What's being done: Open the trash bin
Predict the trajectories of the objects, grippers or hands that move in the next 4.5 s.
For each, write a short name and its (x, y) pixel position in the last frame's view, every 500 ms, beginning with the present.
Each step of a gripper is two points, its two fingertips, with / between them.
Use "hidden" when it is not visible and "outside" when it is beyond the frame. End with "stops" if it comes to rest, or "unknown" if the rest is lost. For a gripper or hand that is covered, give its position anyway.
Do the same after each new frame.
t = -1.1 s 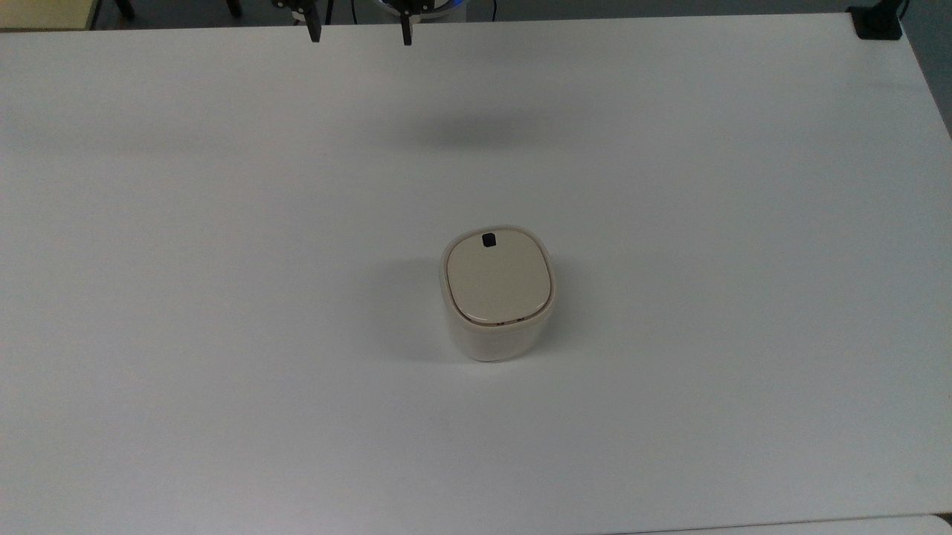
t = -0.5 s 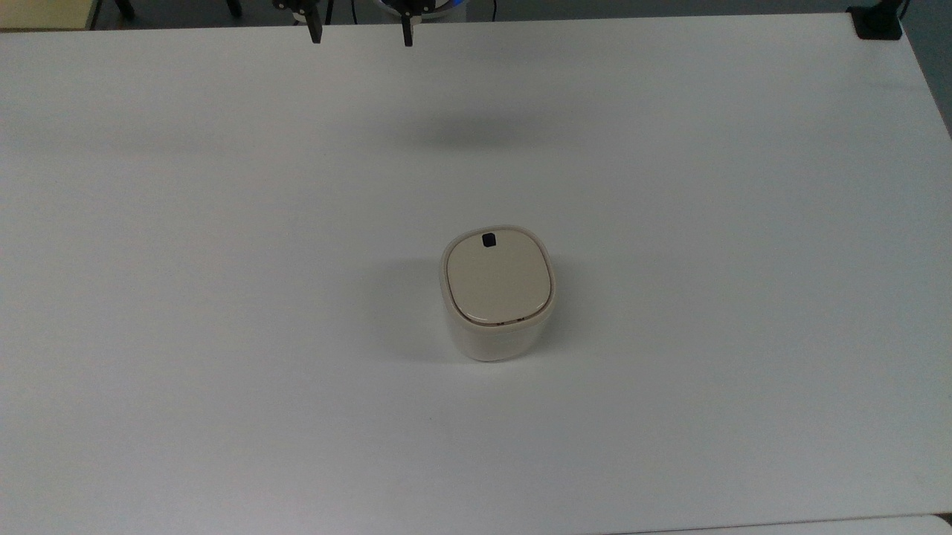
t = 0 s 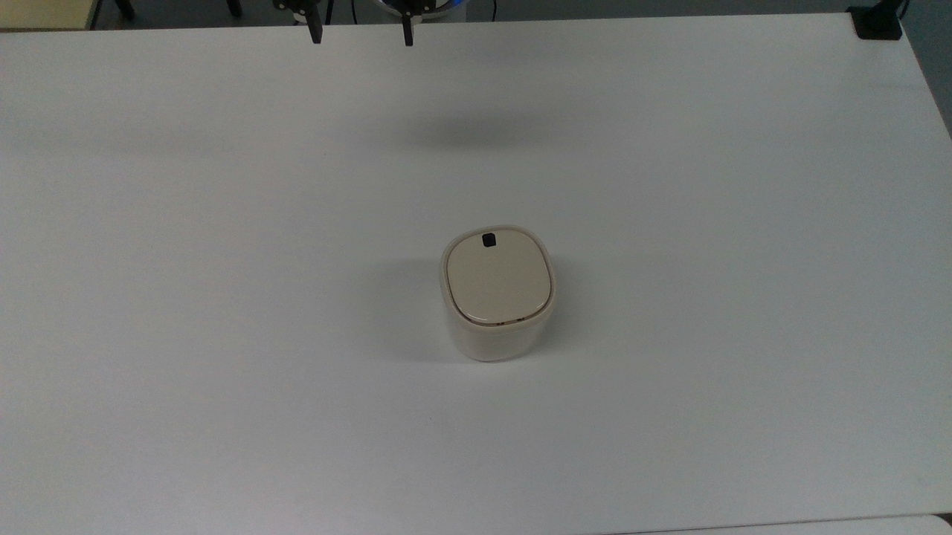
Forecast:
gripper: (324, 43)/(406, 45) (324, 49)/(406, 41) (393, 122)/(440, 114) (459, 194)/(460, 194) (485, 239)/(486, 239) (487, 248)/(488, 248) (484, 233)/(484, 233) (413, 126)/(441, 129) (370, 36)/(452, 48) (318, 6)/(400, 12)

